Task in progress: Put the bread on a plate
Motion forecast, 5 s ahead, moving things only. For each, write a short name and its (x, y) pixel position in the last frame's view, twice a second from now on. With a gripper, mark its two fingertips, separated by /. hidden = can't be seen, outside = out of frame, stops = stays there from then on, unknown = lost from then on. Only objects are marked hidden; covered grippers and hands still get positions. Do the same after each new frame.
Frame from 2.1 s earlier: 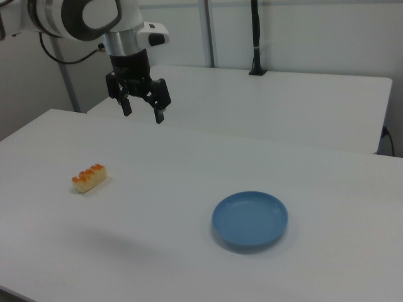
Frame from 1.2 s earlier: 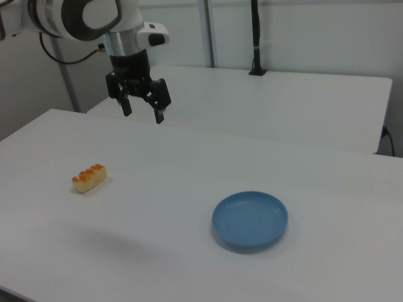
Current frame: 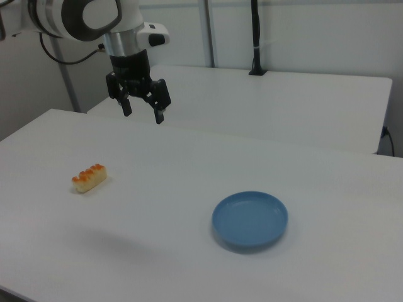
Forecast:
toasted bread roll: (89, 178) (89, 178) (89, 178) (89, 178) (89, 178) (89, 178) (90, 178) (91, 178) (92, 179) (114, 166) (145, 150)
gripper: (159, 121)/(130, 115) (155, 126)/(126, 120) (141, 138)/(110, 133) (113, 140)/(87, 134) (104, 155)/(84, 148) (95, 171)/(79, 164) (92, 174)/(76, 167) (97, 180)/(80, 175) (91, 181)/(84, 179) (98, 172)/(94, 170) (138, 149)/(134, 147)

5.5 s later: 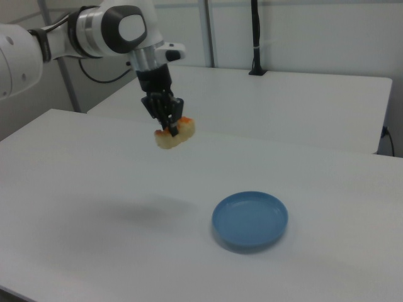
toasted bread roll: (175, 133) (211, 156) (241, 179) (242, 197) (243, 215) stops
gripper: (174, 135)/(168, 134) (228, 150)/(222, 148) (241, 186)/(235, 184) (241, 204)/(236, 202) (247, 213)/(235, 207) (254, 211)/(231, 199) (236, 167)/(213, 156) (193, 121)/(172, 111) (175, 116)/(156, 106) (161, 109)/(136, 100) (160, 111)/(132, 104)

